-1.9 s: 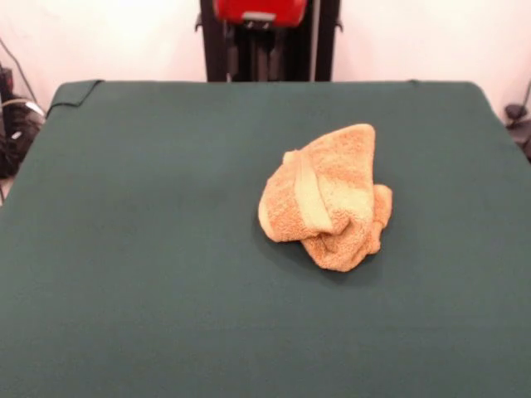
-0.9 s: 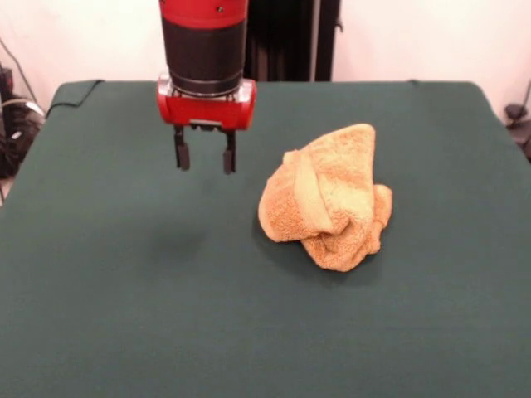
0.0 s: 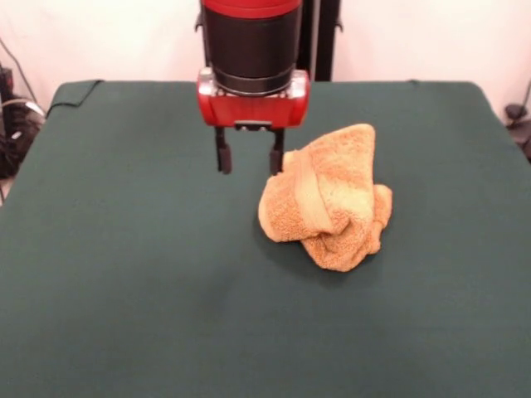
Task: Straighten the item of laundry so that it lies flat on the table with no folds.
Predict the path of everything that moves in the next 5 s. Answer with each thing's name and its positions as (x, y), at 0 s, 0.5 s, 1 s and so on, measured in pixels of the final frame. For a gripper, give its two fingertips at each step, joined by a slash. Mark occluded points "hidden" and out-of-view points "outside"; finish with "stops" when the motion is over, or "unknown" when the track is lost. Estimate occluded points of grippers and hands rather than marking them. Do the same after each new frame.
orange towel: (329, 199) (329, 199) (329, 199) (328, 203) (328, 206) (326, 207) (324, 207) (321, 192) (258, 171) (136, 175) (96, 151)
red robot gripper with black fingers: (225, 173)/(276, 175) (268, 175)/(319, 174) (294, 195)/(344, 194) (302, 222)/(347, 217) (304, 235)/(345, 228) (311, 235)/(336, 230) (312, 233)/(328, 229) (305, 186)/(322, 183) (232, 94)/(255, 96) (104, 69)/(127, 75) (60, 37)/(85, 45)

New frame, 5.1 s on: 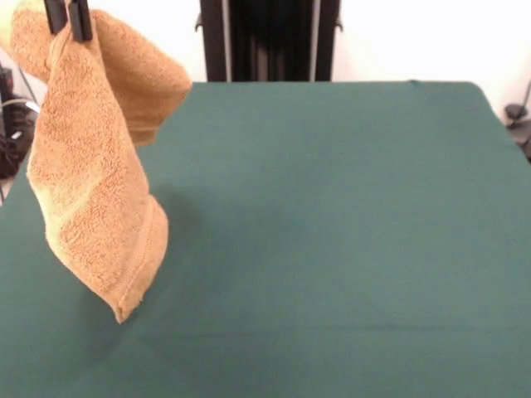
orange towel: (95, 148) (145, 137) (291, 130) (370, 132) (304, 155) (193, 249) (184, 286) stops
red robot gripper with black fingers: (58, 33)/(83, 41) (118, 10)/(145, 19) (267, 5)/(294, 10) (358, 9)/(384, 12) (300, 33)/(324, 39) (142, 62)/(201, 76) (91, 68)/(150, 81) (127, 70)/(189, 80) (208, 72)/(272, 80) (232, 102)/(296, 109) (224, 138)/(282, 148)

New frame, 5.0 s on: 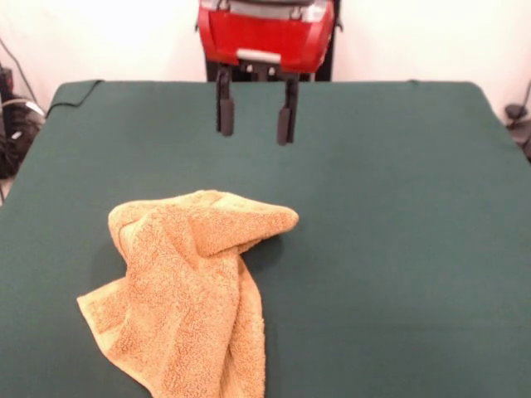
red robot gripper with black fingers: (226, 136)/(285, 145) (205, 161)/(259, 171) (177, 162)/(229, 173) (135, 164)/(187, 177) (105, 207)/(154, 221) (120, 232)/(167, 245) (122, 238)/(168, 250) (122, 239)/(167, 251) (125, 242)/(165, 253) (133, 247)/(153, 254) (139, 242)/(154, 247)

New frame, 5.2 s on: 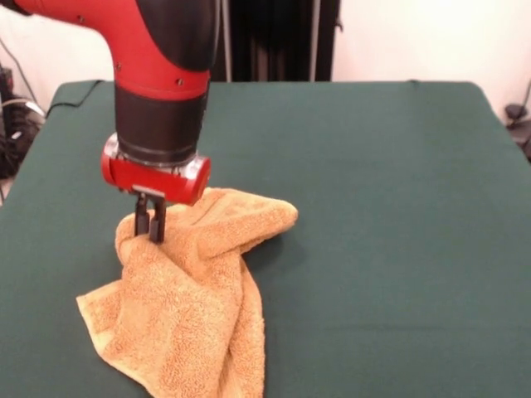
orange towel: (185, 287) (177, 261) (167, 231) (145, 201) (121, 130) (70, 111) (78, 105) (154, 138) (193, 175) (220, 191) (272, 190)
red robot gripper with black fingers: (141, 238)/(156, 243) (145, 180)/(161, 185) (149, 117)/(165, 122) (129, 88)/(145, 94) (99, 24)/(114, 30) (52, 14)/(66, 20) outside outside (165, 48)/(182, 53) (209, 70)/(227, 75) (253, 65)/(271, 68)

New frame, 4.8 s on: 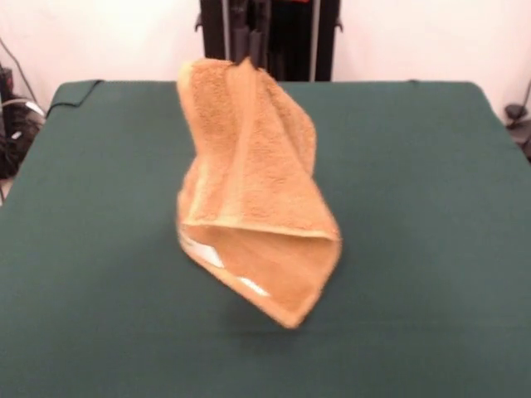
orange towel: (257, 193) (294, 186) (313, 214) (317, 225) stops
red robot gripper with black fingers: (239, 64)/(257, 68) (274, 66)/(292, 69) (264, 68)/(312, 75) (254, 66)/(312, 75) (192, 46)/(253, 58) (62, 52)/(100, 70) (0, 108)/(35, 129) (44, 150)/(91, 169) (91, 147)/(146, 165) (94, 131)/(153, 149) (85, 121)/(144, 140)

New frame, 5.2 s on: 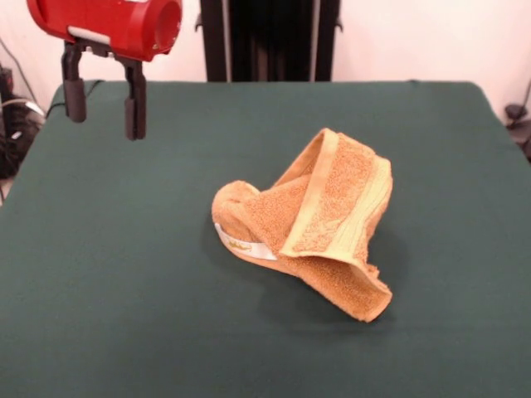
red robot gripper with black fingers: (77, 122)/(136, 140) (79, 134)/(137, 151) (91, 132)/(149, 149) (141, 136)/(197, 150) (207, 142)/(264, 152) (243, 162)/(301, 171) (236, 211)/(292, 221) (233, 247)/(285, 259) (262, 224)/(318, 235) (306, 186)/(368, 197) (336, 161)/(402, 171)

